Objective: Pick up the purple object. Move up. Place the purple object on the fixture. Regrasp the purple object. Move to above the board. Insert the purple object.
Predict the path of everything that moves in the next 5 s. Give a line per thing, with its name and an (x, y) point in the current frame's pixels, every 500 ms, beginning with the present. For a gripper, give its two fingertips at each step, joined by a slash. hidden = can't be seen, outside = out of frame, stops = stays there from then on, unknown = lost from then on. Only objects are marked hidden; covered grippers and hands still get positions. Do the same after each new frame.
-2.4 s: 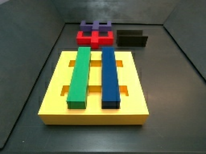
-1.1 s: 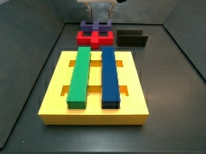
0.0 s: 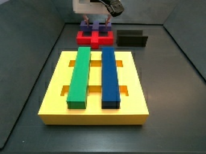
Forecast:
purple three-pronged block: (96, 28) (96, 28) (96, 28) (94, 27) (95, 27) (94, 26) (95, 26) (95, 17) (102, 17) (113, 13) (122, 13)
robot gripper: (88, 28)/(106, 28) (87, 30)/(105, 30) (85, 32)/(103, 32) (90, 33)/(98, 33) (91, 33)/(99, 33) (90, 32)/(98, 32) (90, 31)/(98, 31) (90, 22)/(98, 22) (97, 22)/(106, 22) (108, 18)/(118, 18) (118, 16)/(128, 16)

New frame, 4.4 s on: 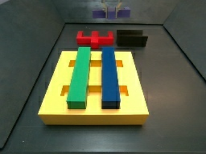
purple three-pronged block: (111, 13) (120, 13) (128, 13) (135, 15) (137, 21) (136, 27) (135, 30) (134, 32) stops
robot gripper: (107, 18)/(116, 18) (116, 16)/(126, 16) (124, 14)/(135, 13) (132, 14)/(142, 13) (134, 20)/(145, 20) (133, 24)/(146, 24) (130, 25)/(149, 24) (129, 24)/(152, 24) (131, 20)/(154, 19) (133, 17)/(155, 16) (133, 16)/(155, 14)

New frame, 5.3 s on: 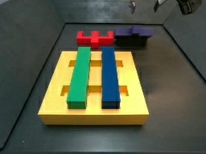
robot gripper: (132, 14)/(155, 12) (130, 17)/(152, 16) (127, 22)/(149, 22) (126, 31)/(147, 30) (125, 31)/(146, 31) (124, 33)/(144, 33) (123, 34)/(144, 33) (128, 33)/(140, 33) (129, 33)/(139, 33) stops

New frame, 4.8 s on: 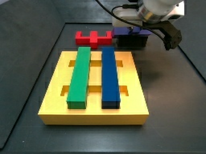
purple three-pronged block: (132, 31) hidden hidden hidden hidden hidden (99, 9) (97, 30) (95, 51) (95, 58) (93, 63)
robot gripper: (130, 33)/(139, 33) outside outside outside outside outside outside outside (85, 46)/(107, 47) (84, 53)/(106, 53) (82, 60)/(103, 59)

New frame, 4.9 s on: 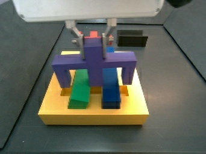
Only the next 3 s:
purple three-pronged block: (94, 63) (88, 66) (90, 68) (96, 67) (93, 71) (91, 75) (94, 80)
robot gripper: (83, 59)/(105, 59) (77, 63)/(97, 62) (80, 65)/(100, 64) (86, 64)/(106, 63) (83, 68)/(102, 67) (82, 72)/(101, 71) (85, 77)/(103, 77)

